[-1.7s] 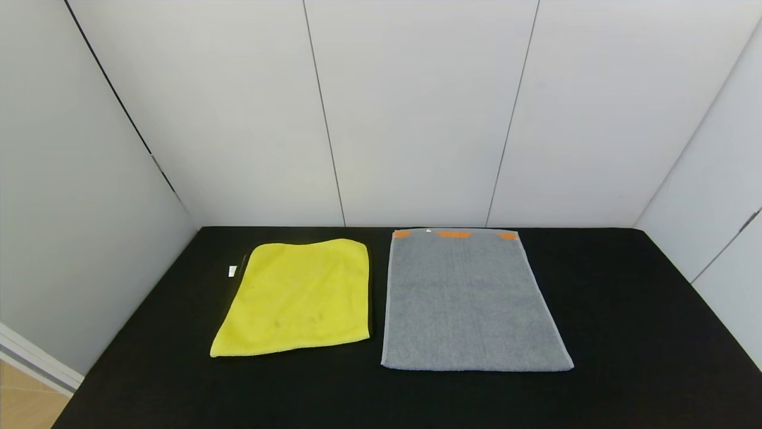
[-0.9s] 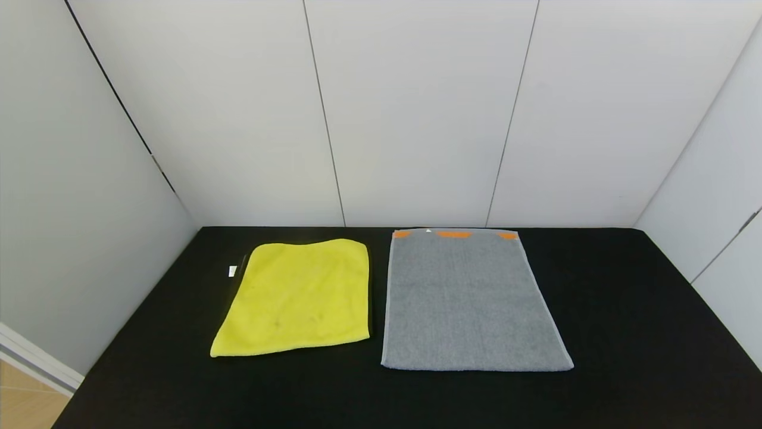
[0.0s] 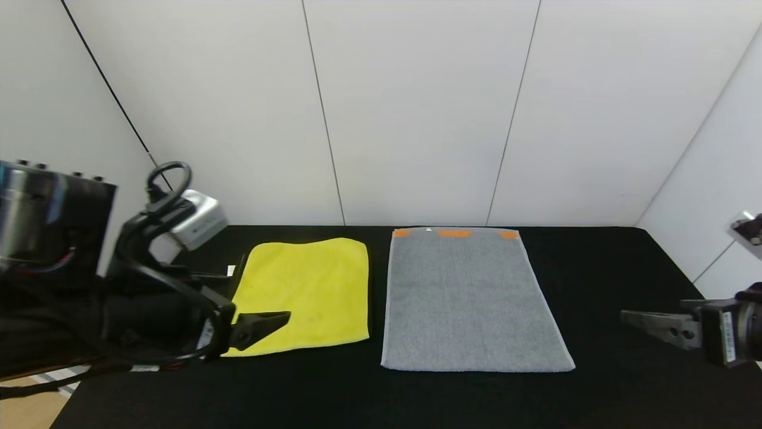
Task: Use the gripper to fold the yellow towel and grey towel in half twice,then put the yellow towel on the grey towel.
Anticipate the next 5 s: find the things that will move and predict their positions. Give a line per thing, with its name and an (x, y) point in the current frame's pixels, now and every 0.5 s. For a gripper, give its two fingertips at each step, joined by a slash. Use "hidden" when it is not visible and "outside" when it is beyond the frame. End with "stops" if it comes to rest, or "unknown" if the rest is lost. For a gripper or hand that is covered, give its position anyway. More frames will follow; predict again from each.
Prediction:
robot's left gripper: (227, 283)/(285, 316) (329, 309)/(379, 333) (359, 344)/(406, 360) (368, 354)/(412, 369) (375, 354)/(418, 369) (382, 359)/(418, 372) (398, 367)/(402, 369) (399, 362)/(401, 363) (393, 358)/(395, 358) stops
robot's right gripper: (627, 317)/(681, 307) (578, 327)/(623, 325) (560, 331)/(602, 332) (560, 334)/(602, 336) (562, 334)/(604, 337) (563, 335)/(605, 338) (565, 335)/(607, 338) (559, 337)/(601, 339) (536, 344)/(577, 347) (538, 353)/(578, 356) (536, 360)/(577, 362)

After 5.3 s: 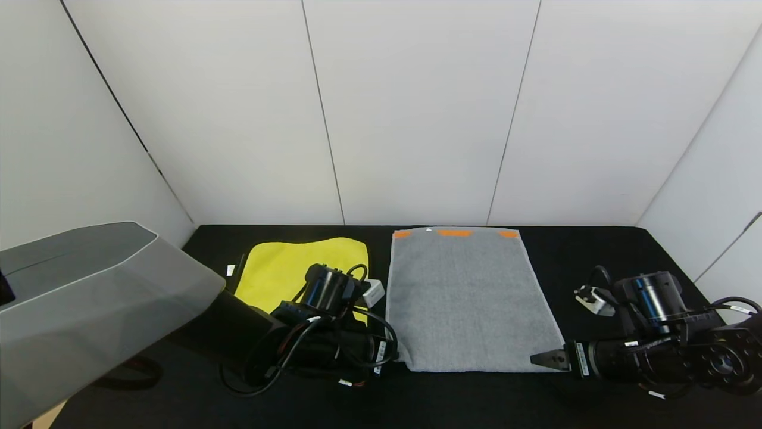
grey towel: (468, 298) (468, 298) (468, 298) (468, 299) (470, 303) (472, 309) (477, 329) (480, 350) (482, 353) (473, 339) (474, 333)
robot's left gripper: (393, 357)/(395, 358) (393, 357)/(395, 358) (392, 357)/(395, 357) (392, 357)/(394, 358) (391, 356)/(394, 357) (390, 356)/(393, 357) (370, 379)/(373, 380) (353, 403)/(356, 405) (354, 385)/(358, 386) (365, 328)/(367, 329) (374, 301)/(377, 302)
robot's right gripper: (536, 361)/(576, 364) (533, 361)/(574, 364) (539, 362)/(564, 363) (551, 364)/(553, 364) (553, 364)/(556, 364) (567, 363)/(570, 363) (592, 386)/(594, 386) (627, 424)/(630, 422) (628, 411)/(631, 409) (588, 366)/(590, 365) (566, 318)/(569, 318)

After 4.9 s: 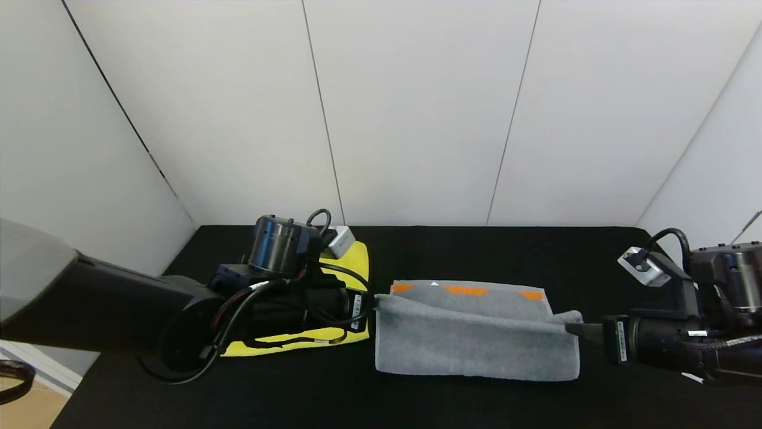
grey towel: (474, 334) (475, 330) (474, 329) (473, 328) (473, 328) (473, 328) (473, 328) (473, 328) (473, 328) (473, 328) (460, 323)
robot's left gripper: (371, 304)/(374, 305) (381, 296)/(383, 297) (379, 296)/(388, 298) (365, 288)/(395, 295) (359, 296)/(397, 299) (365, 313)/(404, 311) (376, 326)/(417, 326) (383, 335)/(425, 337) (383, 337)/(425, 340) (392, 340)/(413, 342) (399, 337)/(403, 338)
robot's right gripper: (572, 331)/(574, 331) (564, 317)/(567, 317) (556, 314)/(570, 315) (547, 314)/(577, 316) (546, 316)/(581, 318) (547, 319)/(584, 322) (547, 320)/(585, 323) stops

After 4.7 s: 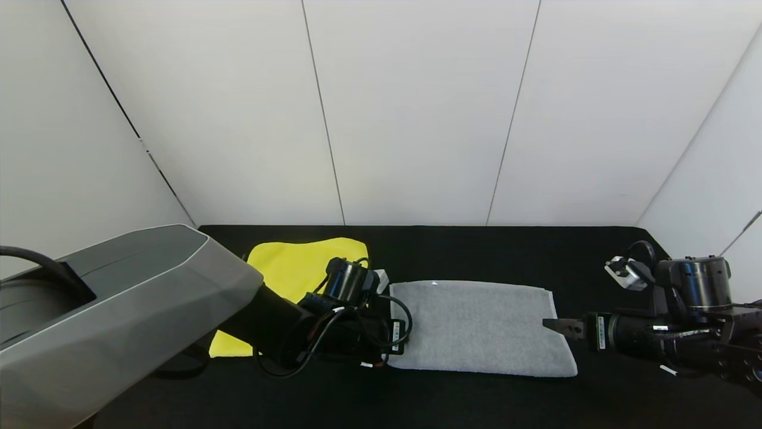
grey towel: (473, 328) (448, 319) (424, 311) (410, 305) (420, 305) (430, 309) (435, 312) stops
robot's left gripper: (401, 341)/(404, 341) (391, 326)/(394, 326) (339, 292)/(342, 291) (344, 285)/(347, 285) (387, 291)/(391, 292) (422, 312)/(425, 314) (432, 317)/(436, 319) (426, 313)/(452, 326) (398, 270)/(440, 284) (347, 260)/(391, 259) (277, 265)/(318, 253)
robot's right gripper: (548, 325)/(587, 328) (549, 325)/(588, 328) (549, 325)/(589, 329) (549, 326)/(589, 329) (549, 326)/(589, 329) (551, 324)/(591, 328) (554, 322)/(594, 326) (558, 319)/(598, 325) (556, 321)/(596, 326) (534, 307)/(567, 319) (493, 278)/(523, 285)

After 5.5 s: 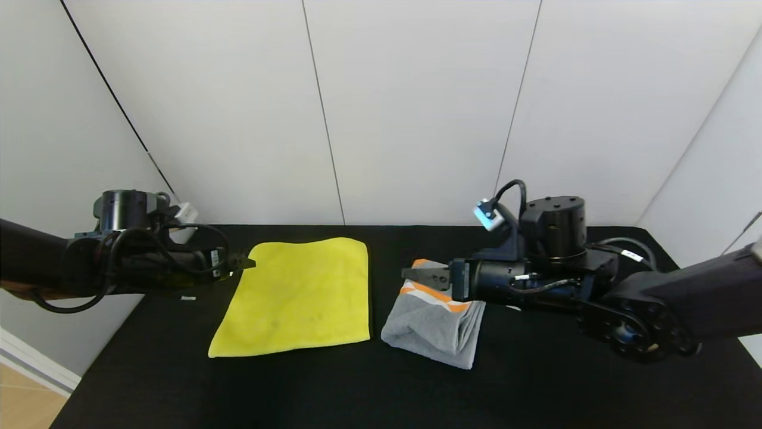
robot's left gripper: (210, 276)/(255, 266) (187, 303)/(236, 294) (183, 318)/(233, 307) (186, 321)/(235, 311) (187, 323)/(236, 313) (189, 325)/(238, 314) (198, 334)/(244, 322) (203, 344)/(248, 331) (209, 350)/(252, 337) (216, 347)/(259, 335) (217, 346)/(259, 335)
robot's right gripper: (411, 273)/(446, 273) (337, 320)/(380, 310) (326, 352)/(369, 338) (343, 350)/(384, 335) (352, 338)/(392, 325) (337, 342)/(379, 327) (329, 347)/(372, 330) (333, 344)/(375, 328) (334, 343)/(375, 328) (338, 341)/(372, 329) (352, 332)/(355, 331)

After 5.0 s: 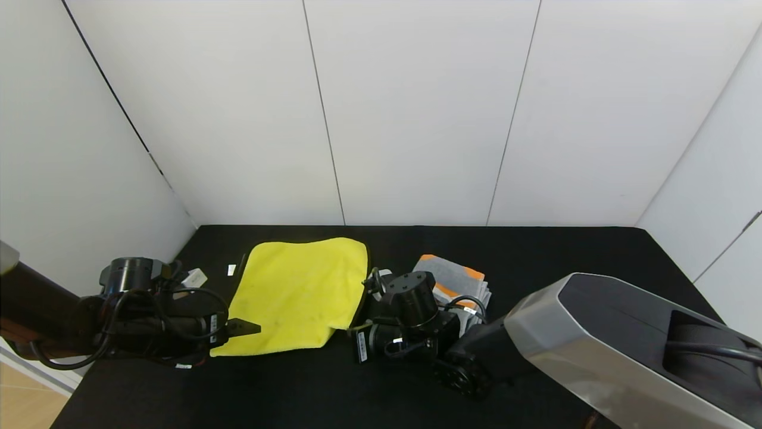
yellow towel: (298, 296) (298, 296) (298, 296) (298, 296) (297, 296) (295, 306) (292, 323) (290, 345) (292, 346) (300, 328) (300, 323)
robot's left gripper: (217, 346)/(259, 335) (217, 347)/(259, 335) (220, 348)/(261, 336) (230, 345)/(253, 338) (239, 344)/(242, 343) (234, 346)/(237, 345) (221, 358)/(224, 357) (207, 381)/(211, 380) (205, 372)/(208, 371) (211, 347)/(214, 346) (232, 320)/(235, 319)
robot's right gripper: (352, 332)/(355, 331) (354, 334)/(356, 334) (354, 334)/(356, 333) (354, 335)/(357, 334) (355, 335)/(357, 334) (358, 345)/(360, 343) (367, 357)/(370, 355) (373, 390)/(376, 388) (365, 382)/(368, 380) (373, 336)/(376, 335) (368, 305)/(371, 304)

